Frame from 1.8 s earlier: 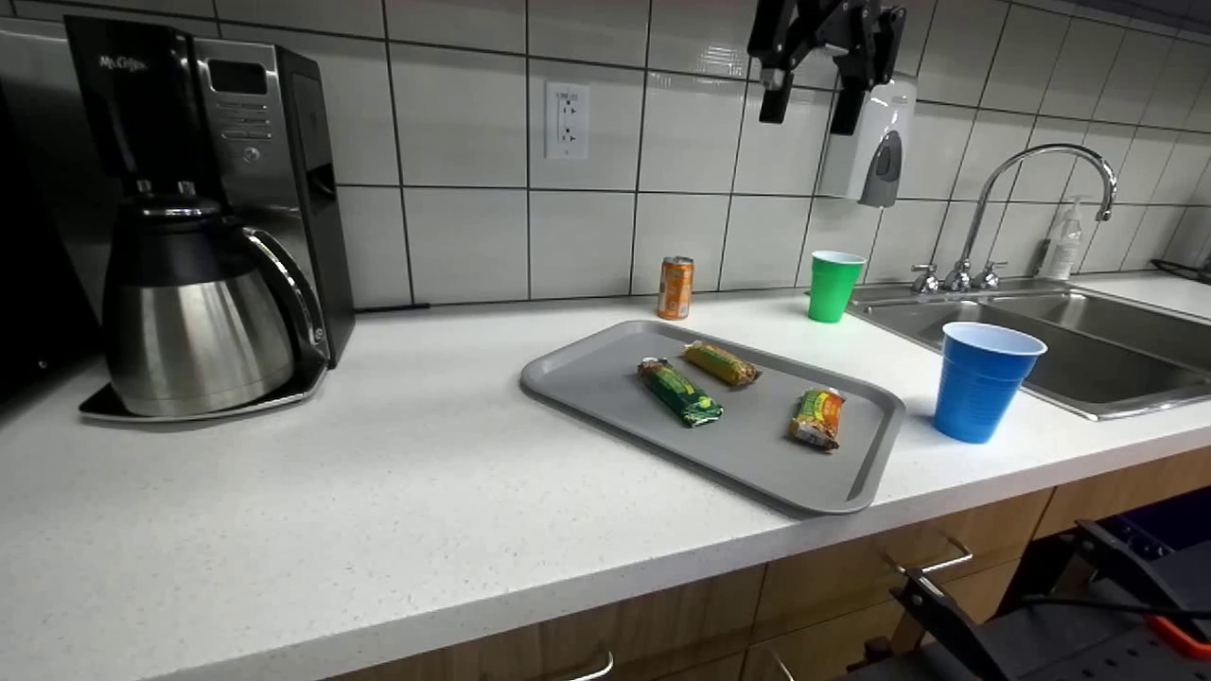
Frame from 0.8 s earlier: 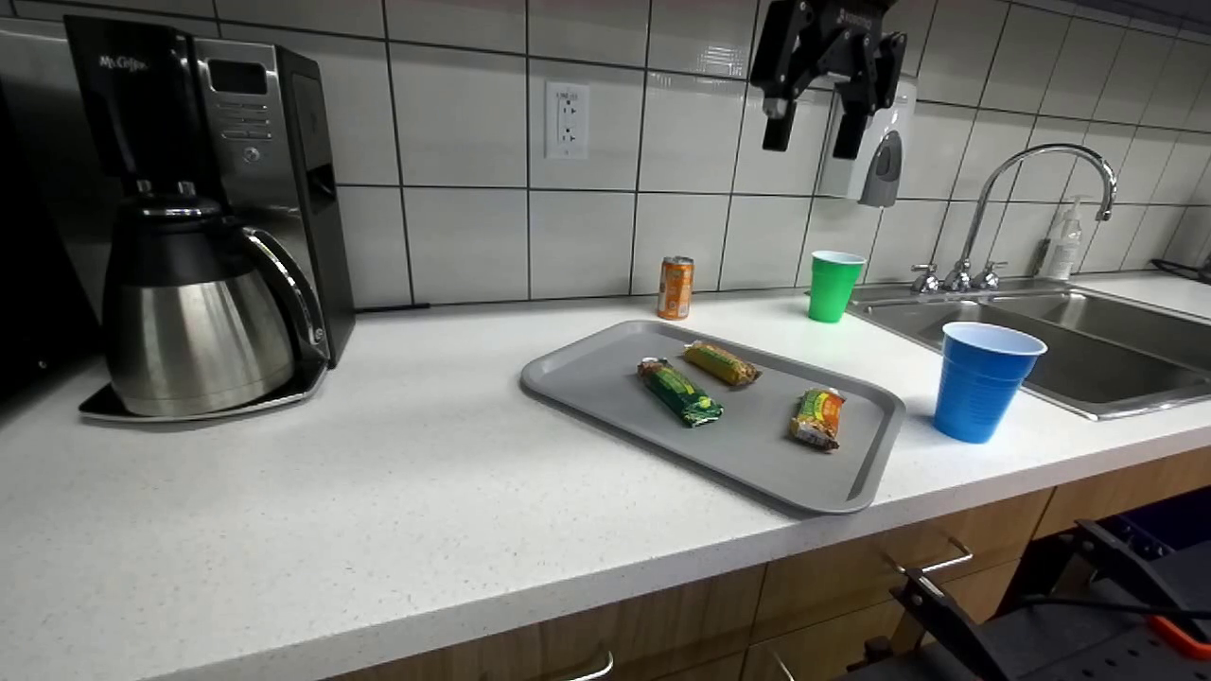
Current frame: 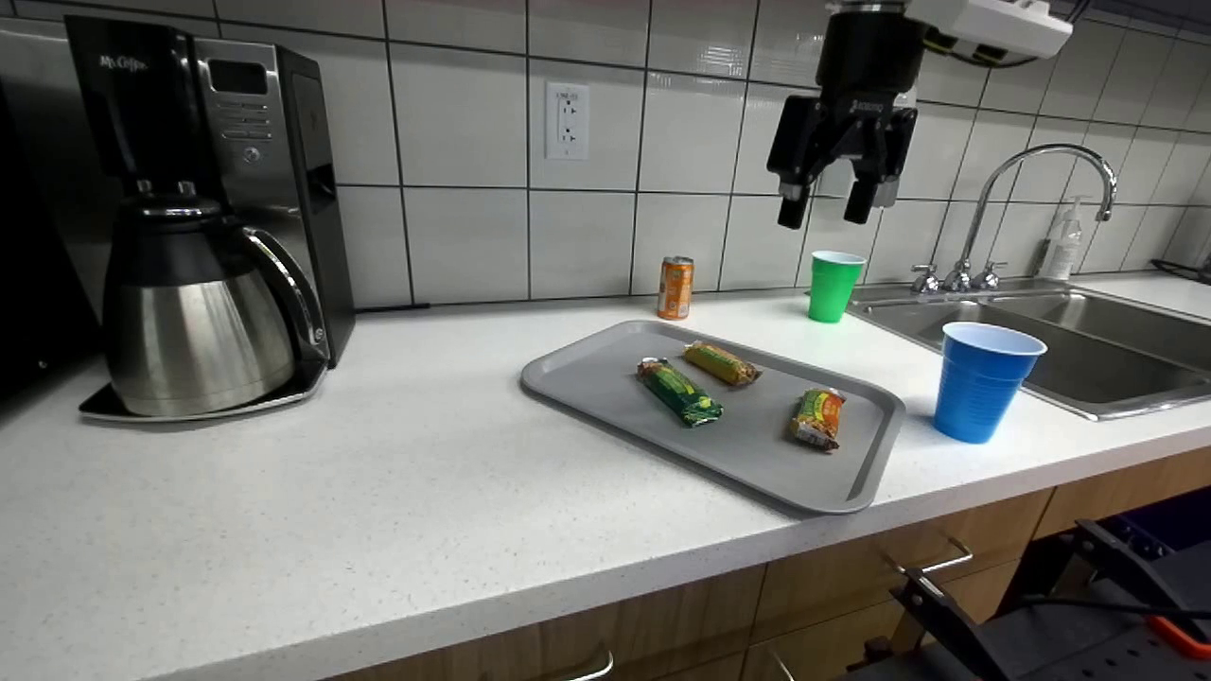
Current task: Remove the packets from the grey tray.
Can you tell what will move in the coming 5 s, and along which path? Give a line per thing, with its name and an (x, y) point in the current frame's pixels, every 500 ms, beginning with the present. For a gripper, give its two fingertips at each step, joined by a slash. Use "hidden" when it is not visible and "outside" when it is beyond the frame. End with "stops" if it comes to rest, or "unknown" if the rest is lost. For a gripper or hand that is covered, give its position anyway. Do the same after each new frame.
yellow snack packet: (721, 363) (721, 363) (721, 363) (721, 363) (721, 363) (721, 363) (721, 363) (721, 363) (720, 364) (717, 362) (716, 334)
gripper: (849, 220)/(793, 227) (855, 244)/(799, 252) (841, 280)/(786, 289) (815, 307)/(762, 318) (791, 328)/(741, 340) (771, 350)/(723, 363) (757, 354)/(710, 366) (751, 353)/(704, 365) (735, 364)/(706, 372) (728, 365)/(707, 370) (725, 335)/(704, 340)

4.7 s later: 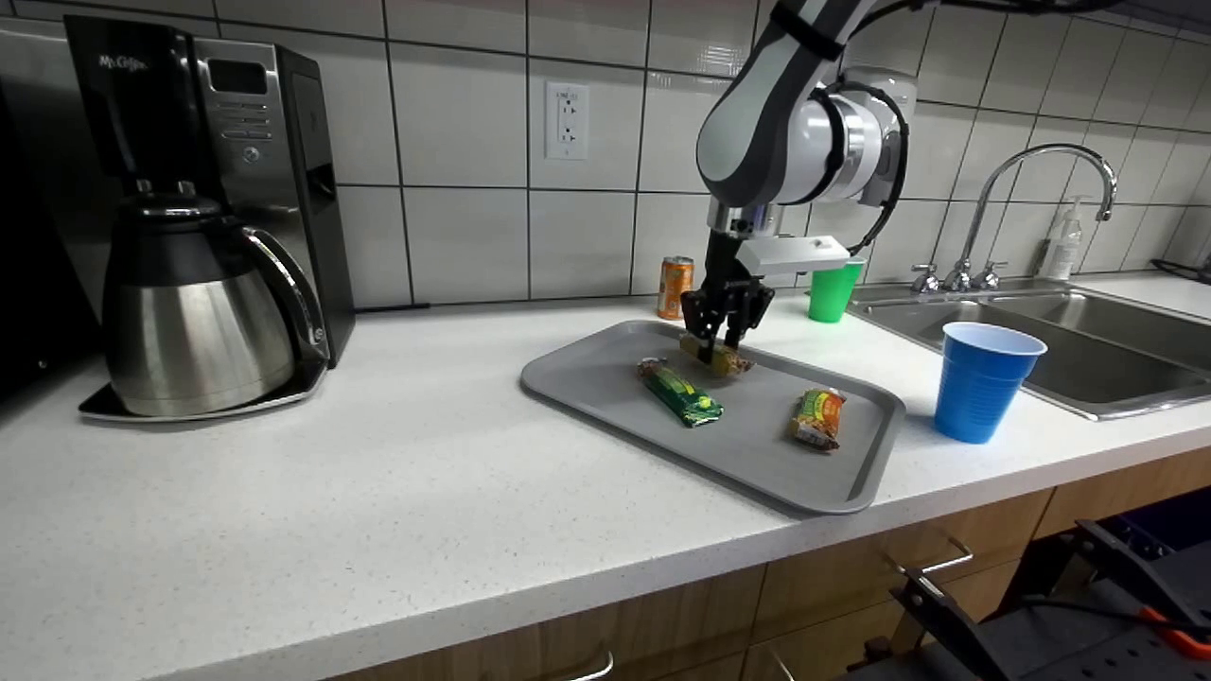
yellow snack packet: (715, 354) (717, 317) (736, 314) (753, 312) (770, 310) (776, 311) (762, 318) (754, 321) stops
gripper: (726, 357)/(706, 362) (728, 320)/(707, 324) (748, 316)/(727, 321) (779, 321)/(759, 326) (799, 317)/(778, 322) (788, 312)/(768, 317) (773, 322)/(753, 327) (763, 323)/(743, 328) (772, 313)/(730, 323) (771, 303)/(727, 311) (773, 301)/(727, 308)

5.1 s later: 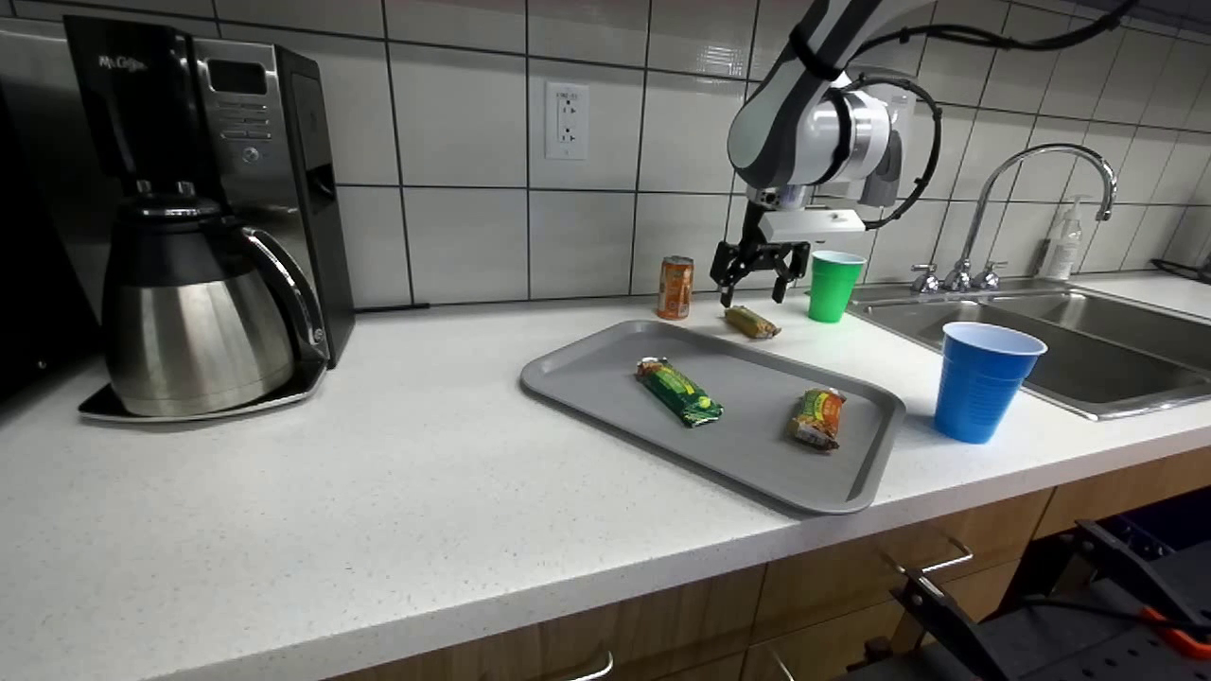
gripper: (774, 300)/(728, 307) (785, 299)/(737, 305) (795, 311)/(745, 317) (797, 314)/(745, 320) (807, 325)/(748, 330) (833, 339)/(766, 341) (860, 354)/(787, 357) (876, 369)/(799, 372) (882, 379)/(802, 381) (882, 395)/(801, 398) (875, 402)/(794, 404)

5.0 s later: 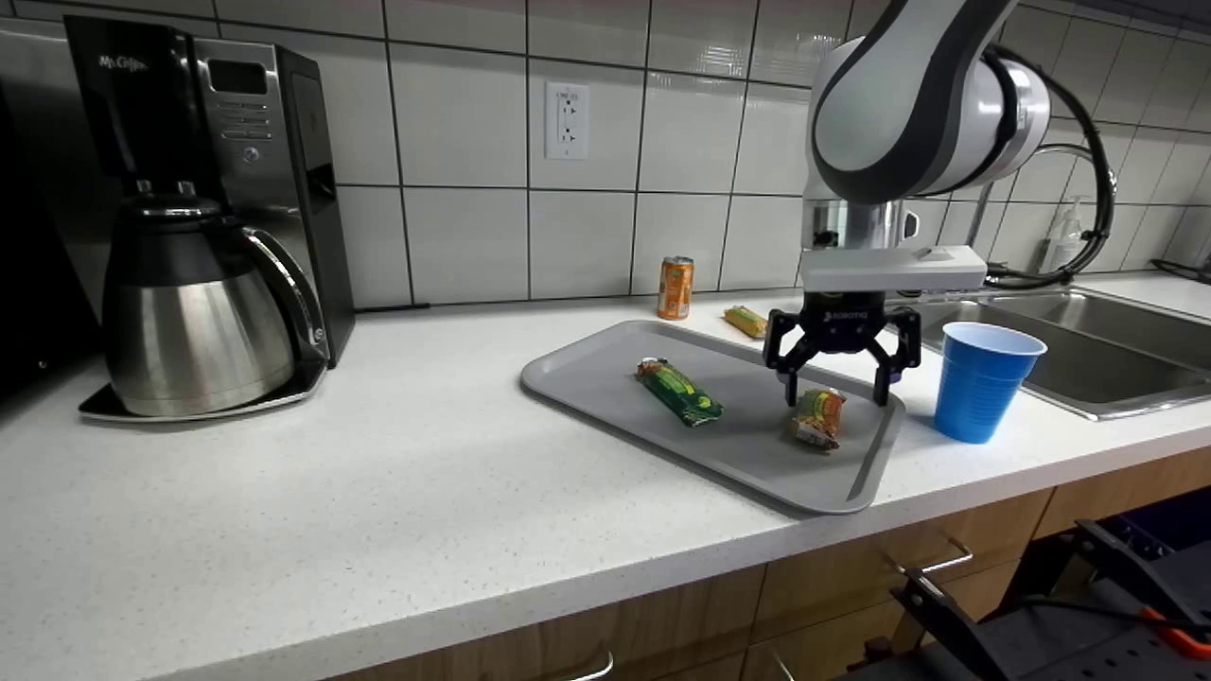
orange snack packet: (817, 418) (817, 418) (822, 419) (825, 419) (825, 416) (819, 394) (814, 370) (824, 350) (835, 339) (844, 331) (847, 337)
gripper: (875, 402)/(794, 404) (866, 406)/(785, 404) (865, 416)/(786, 413) (844, 422)/(807, 421) (841, 419)/(805, 417) (833, 399)/(798, 397) (829, 376)/(795, 372) (837, 354)/(804, 351) (854, 345)/(822, 342) (858, 335)/(828, 333) (861, 341)/(832, 339)

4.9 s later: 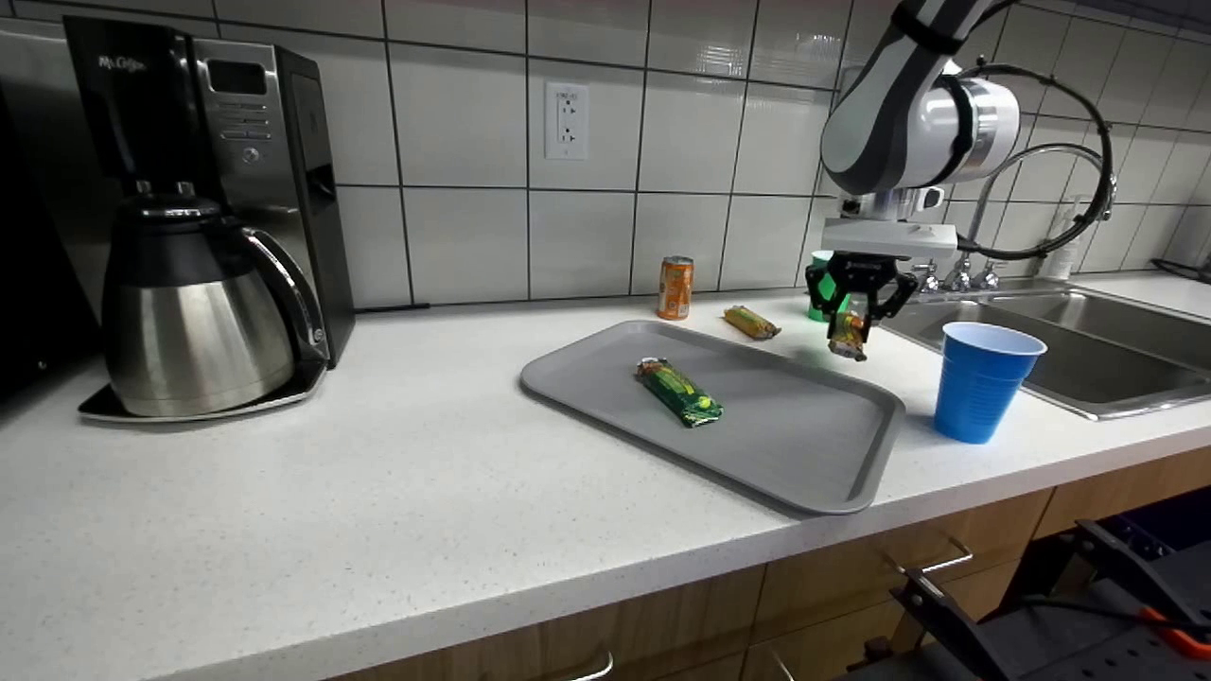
gripper: (861, 340)/(832, 337) (857, 352)/(829, 349) (855, 358)/(823, 355) (867, 348)/(806, 344) (849, 339)/(789, 335) (817, 326)/(758, 322) (783, 317)/(722, 311) (753, 313)/(693, 307) (734, 330)/(674, 326) (717, 349)/(659, 349) (716, 367)/(658, 368)

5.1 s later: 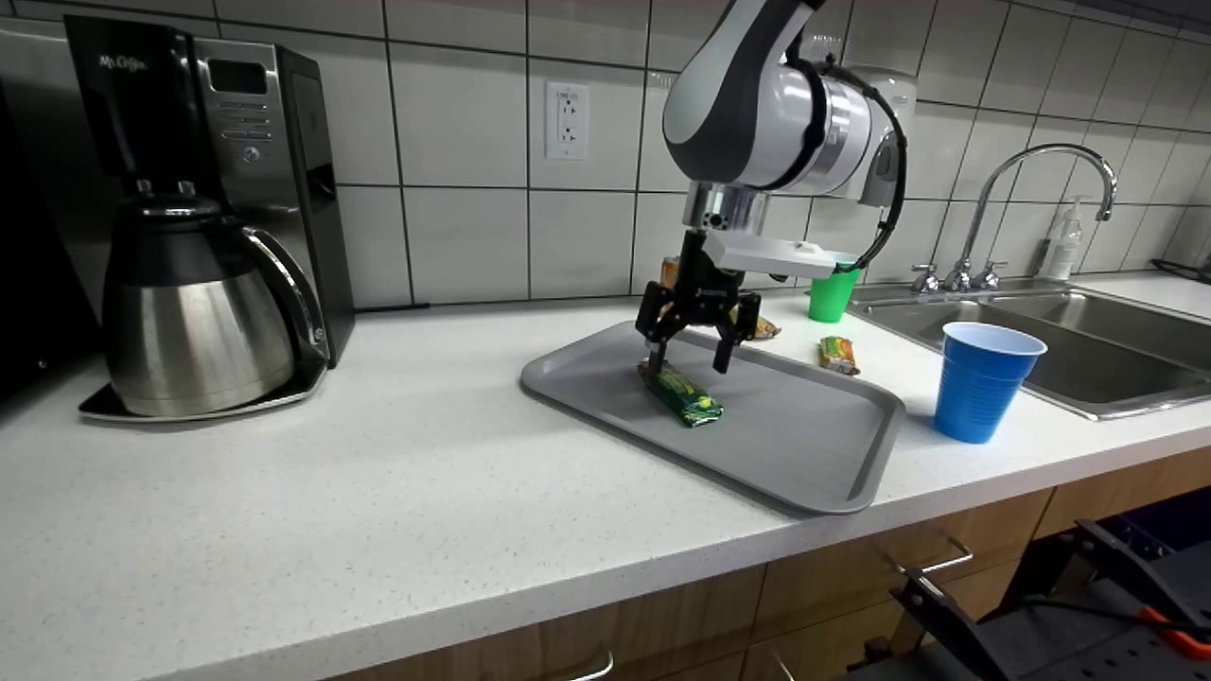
green snack packet: (679, 392) (679, 392) (679, 392) (679, 392) (678, 390) (664, 378) (637, 367) (604, 360) (577, 368) (559, 385) (545, 401)
gripper: (715, 370)/(658, 372) (708, 377)/(653, 383) (698, 383)/(653, 392) (685, 390)/(663, 395) (685, 388)/(662, 392) (670, 376)/(648, 381) (644, 365)/(621, 370) (611, 355)/(587, 361) (583, 361)/(558, 368) (566, 380)/(540, 390) (549, 394)/(523, 405)

